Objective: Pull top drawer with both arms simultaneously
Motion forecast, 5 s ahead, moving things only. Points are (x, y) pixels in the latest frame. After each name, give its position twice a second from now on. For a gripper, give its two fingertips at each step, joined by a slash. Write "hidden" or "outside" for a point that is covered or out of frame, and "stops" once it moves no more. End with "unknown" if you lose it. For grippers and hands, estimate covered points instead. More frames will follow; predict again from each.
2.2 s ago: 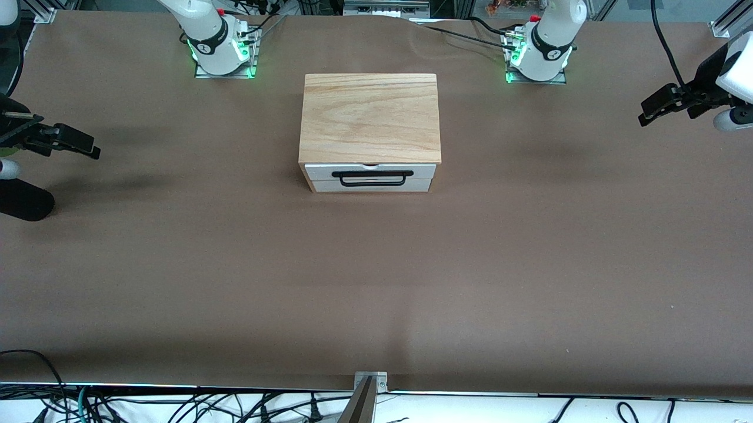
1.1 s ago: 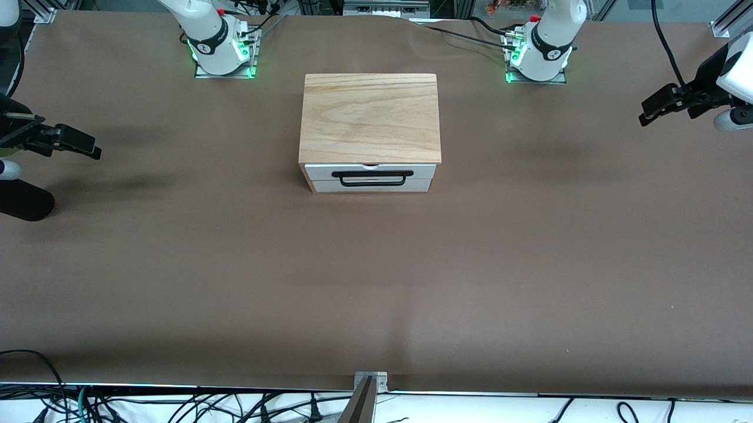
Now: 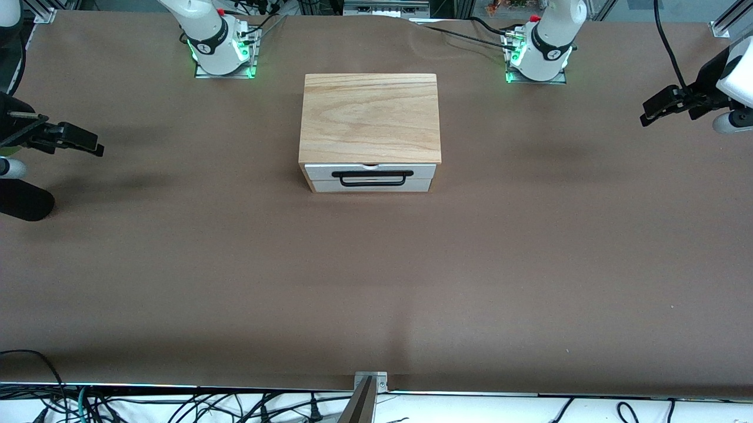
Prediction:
robot's left gripper: (643, 121)/(688, 115) (644, 121)/(688, 115) (631, 136)/(674, 131) (572, 168)/(600, 166) (500, 195)/(520, 201) (452, 199)/(461, 211) (414, 192)/(416, 206) (403, 179)/(404, 197) (394, 177)/(394, 190) (389, 176)/(389, 183) (389, 177)/(389, 180)
robot's right gripper: (56, 150)/(100, 152) (59, 146)/(103, 148) (98, 151)/(134, 149) (191, 178)/(207, 167) (263, 190)/(266, 174) (324, 190)/(322, 177) (346, 182)/(345, 173) stops

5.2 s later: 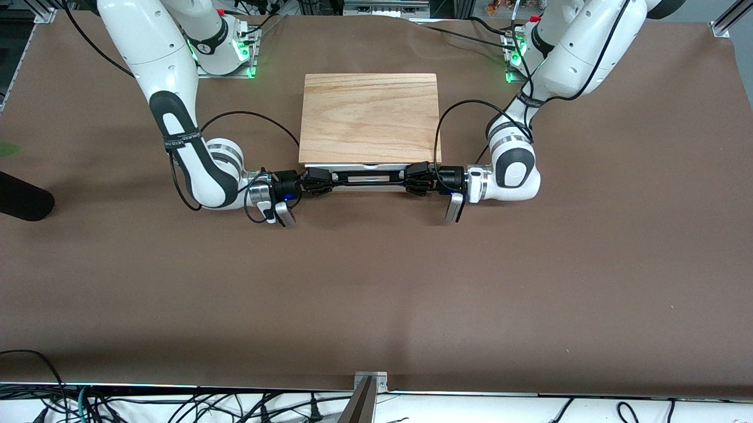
wooden drawer with white front and black handle: (371, 130) (371, 132) (371, 140) (371, 151) (371, 164) (371, 172) (372, 179) stops
robot's left gripper: (389, 177)/(389, 180) (389, 177)/(389, 181) (391, 185)/(391, 189) (392, 200)/(392, 203) (392, 212)/(392, 215) (393, 221)/(393, 224) (394, 227)/(394, 230) (395, 229)/(395, 232) (419, 255)/(422, 265) (448, 251)/(454, 268) (453, 236)/(459, 252)
robot's right gripper: (350, 179)/(350, 176) (350, 180)/(350, 177) (351, 188)/(351, 185) (352, 202)/(352, 200) (352, 214)/(351, 212) (352, 223)/(352, 221) (351, 230)/(351, 227) (323, 242)/(317, 230) (309, 236)/(307, 225) (276, 226)/(284, 214) (239, 223)/(257, 209)

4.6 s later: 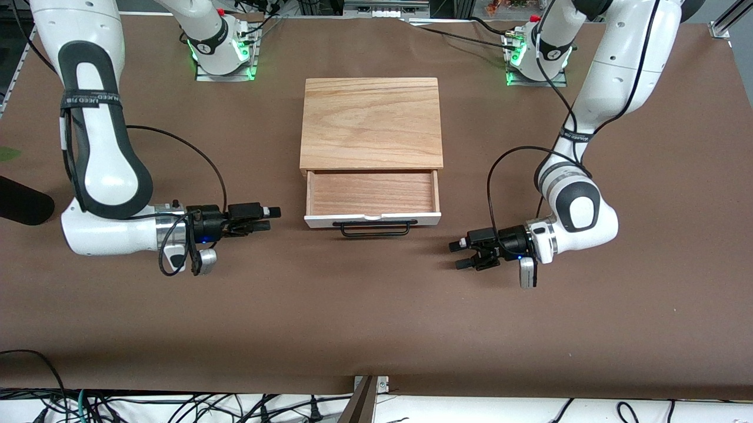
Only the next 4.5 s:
robot's left gripper: (449, 249)/(454, 265) (453, 235)/(459, 251) (454, 228)/(460, 244) (471, 206)/(482, 221) (517, 181)/(537, 195) (564, 147)/(593, 160) (609, 120)/(649, 131) (652, 112)/(701, 120) (654, 103)/(705, 106) (652, 98)/(699, 97)
robot's right gripper: (271, 224)/(281, 212) (231, 223)/(251, 208) (183, 222)/(212, 205) (146, 226)/(180, 209) (64, 227)/(109, 212) (39, 188)/(87, 180) (50, 157)/(95, 154) (51, 147)/(96, 146) stops

